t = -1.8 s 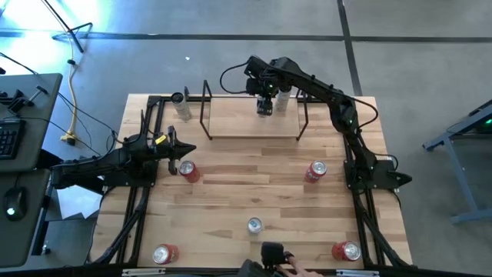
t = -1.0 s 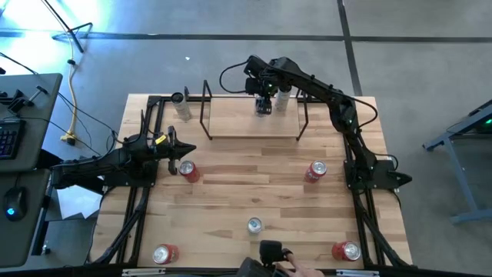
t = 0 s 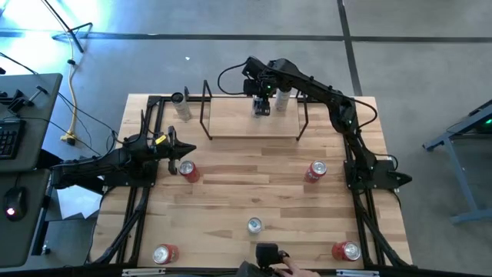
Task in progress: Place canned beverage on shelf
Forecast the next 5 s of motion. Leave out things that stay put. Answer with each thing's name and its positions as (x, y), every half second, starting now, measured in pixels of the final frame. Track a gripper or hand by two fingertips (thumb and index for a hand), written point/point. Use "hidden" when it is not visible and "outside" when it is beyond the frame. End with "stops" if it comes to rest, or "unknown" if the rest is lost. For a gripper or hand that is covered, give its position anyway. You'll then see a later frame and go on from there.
robot's right gripper: (258, 105)/(259, 93) (260, 108)/(262, 94) (257, 109)/(258, 93) (254, 114)/(253, 96) (249, 132)/(250, 119) (249, 132)/(249, 131) (257, 129)/(257, 129) (259, 117)/(259, 117) (263, 111)/(263, 111) (264, 112)/(264, 112) (271, 105)/(271, 105)

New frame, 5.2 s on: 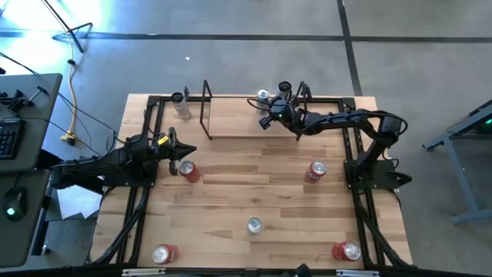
red soda can: (189, 172) (189, 172) (189, 172) (189, 172) (189, 172) (189, 172) (189, 172) (189, 171) (194, 166) (220, 146) (229, 124)
robot's left gripper: (197, 148)/(197, 148) (197, 151)/(197, 151) (190, 153)/(190, 153) (185, 158)/(185, 158) (176, 161)/(181, 166) (179, 160)/(189, 173) (182, 160)/(192, 173) (177, 160)/(187, 172) (179, 157)/(185, 170) (217, 132)/(218, 147) (224, 110)/(224, 124)
robot's right gripper: (269, 104)/(269, 104) (262, 111)/(262, 111) (255, 131)/(255, 131) (255, 131)/(255, 131) (254, 131)/(254, 131) (254, 132)/(254, 132) (254, 132)/(254, 132) (254, 132)/(254, 132) (255, 133)/(255, 133) (255, 140)/(255, 140) (253, 160)/(253, 160)

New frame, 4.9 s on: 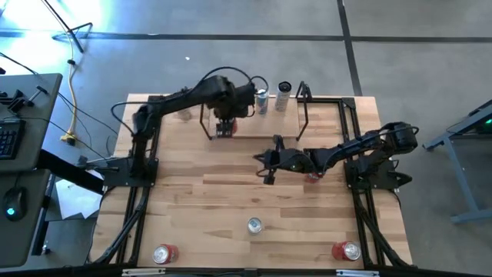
red soda can: (228, 125) (231, 116) (234, 107) (236, 106) (236, 109) stops
hand on the left: outside (204, 273)/(201, 259) (209, 268)/(206, 254) (212, 266)/(209, 253) (213, 268)/(210, 254) (215, 268)/(211, 253) (215, 267)/(210, 255) (213, 267)/(206, 258) outside outside outside
robot's left gripper: (224, 112)/(225, 126) (225, 101)/(226, 114) (229, 94)/(229, 106) (233, 94)/(232, 107) (233, 97)/(232, 110) (233, 97)/(233, 112) (234, 98)/(233, 113) (232, 90)/(233, 106) (225, 105)/(225, 119) (215, 113)/(218, 127) (224, 109)/(226, 118)
robot's right gripper: (253, 157)/(253, 157) (254, 168)/(254, 168) stops

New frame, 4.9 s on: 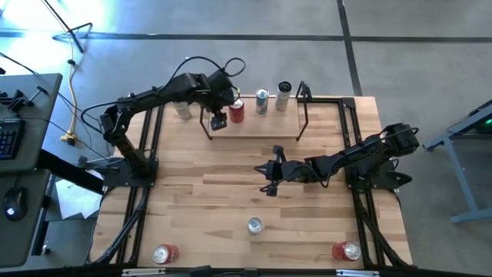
red soda can: (236, 111) (236, 111) (239, 108) (239, 107) (244, 105) stops
red soda can: hidden hidden hidden hidden hidden hidden (316, 172) (316, 172) (315, 172) (315, 173) (302, 168)
robot's left gripper: (223, 106)/(226, 118) (231, 118)/(231, 118) (233, 110)/(233, 110) (228, 105)/(228, 105) (235, 101)/(235, 101) (234, 101)/(234, 101) (229, 125)/(229, 125) (224, 143)/(224, 143) (225, 146)/(225, 146) (225, 152)/(225, 152) (224, 155)/(224, 155)
robot's right gripper: (254, 168)/(254, 168) (254, 168)/(254, 168) (254, 168)/(254, 168) (254, 168)/(254, 168) (254, 168)/(254, 168) (266, 163)/(266, 163) (289, 172)/(289, 172) (311, 181)/(312, 181) (318, 182)/(328, 172) (312, 174)/(327, 163) (305, 177)/(316, 169)

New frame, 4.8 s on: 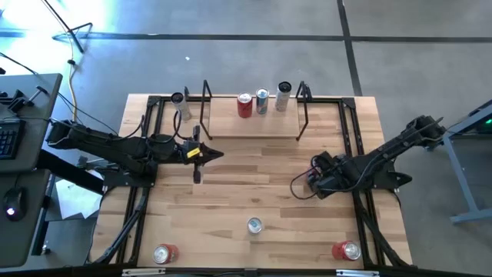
red soda can: (314, 173) (283, 159) (252, 146) (226, 120) (222, 115) (222, 115) (223, 115) (223, 115) (225, 108) stops
robot's left gripper: (224, 154)/(224, 154) (223, 155)/(223, 155) (217, 153)/(217, 153) (208, 155)/(208, 155) stops
robot's right gripper: (310, 175)/(324, 166) (294, 174)/(303, 165) (248, 154)/(255, 142) (223, 127)/(228, 115) (221, 120)/(227, 109) (220, 123)/(226, 108) (216, 119)/(223, 102) (222, 122)/(223, 121) (222, 117)/(222, 117) stops

